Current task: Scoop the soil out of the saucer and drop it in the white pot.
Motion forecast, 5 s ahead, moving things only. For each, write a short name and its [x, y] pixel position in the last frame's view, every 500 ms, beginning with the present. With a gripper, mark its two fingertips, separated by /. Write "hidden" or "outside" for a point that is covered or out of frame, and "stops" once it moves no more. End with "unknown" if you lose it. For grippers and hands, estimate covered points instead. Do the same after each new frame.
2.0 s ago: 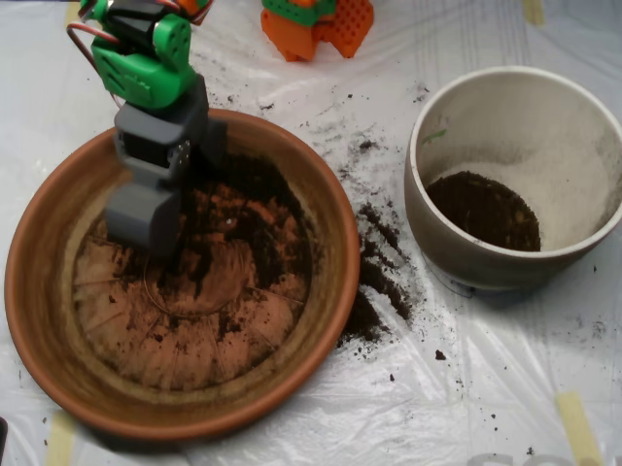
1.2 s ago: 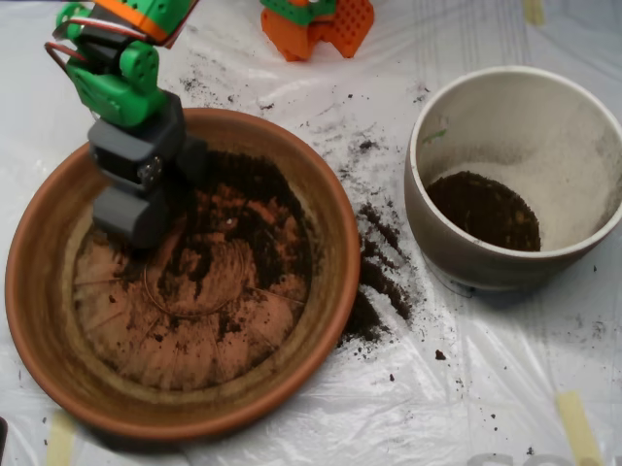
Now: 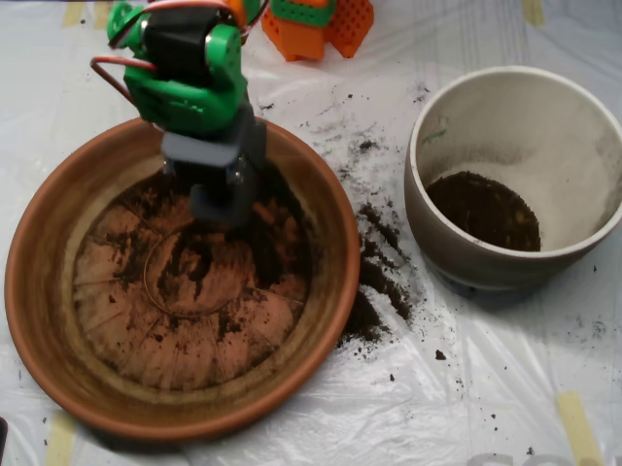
gripper: [222, 212]/[222, 212] [333, 182]/[333, 182] [487, 140]/[518, 154] [484, 137]/[573, 181] [245, 185]/[232, 256] [215, 193]/[204, 291] [206, 203]/[191, 292] [224, 200]/[220, 234] [251, 198]/[250, 224] [229, 192]/[225, 251] [214, 202]/[207, 278]

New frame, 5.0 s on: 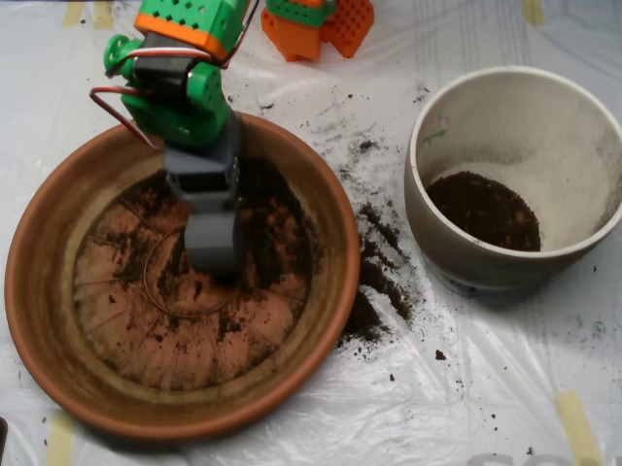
dark potting soil: [234, 210] [234, 210] [234, 210] [232, 206] [231, 202] [230, 199] stops
gripper: [214, 202]/[207, 278] [264, 234]/[286, 322] [252, 237]/[288, 312] [232, 208]/[273, 262] [220, 219]/[245, 245] [219, 215]/[232, 228] [223, 204]/[223, 204] [243, 202]/[243, 202] [317, 193]/[317, 193] [487, 151]/[487, 151] [495, 143]/[596, 166]

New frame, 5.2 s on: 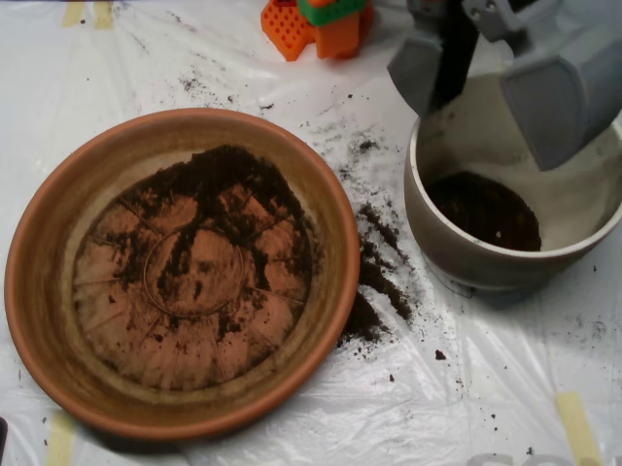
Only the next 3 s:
gripper: [470, 128]/[563, 152] [345, 95]/[359, 91] [336, 108]/[339, 105] [369, 152]/[369, 152] [380, 158]/[381, 158] stops

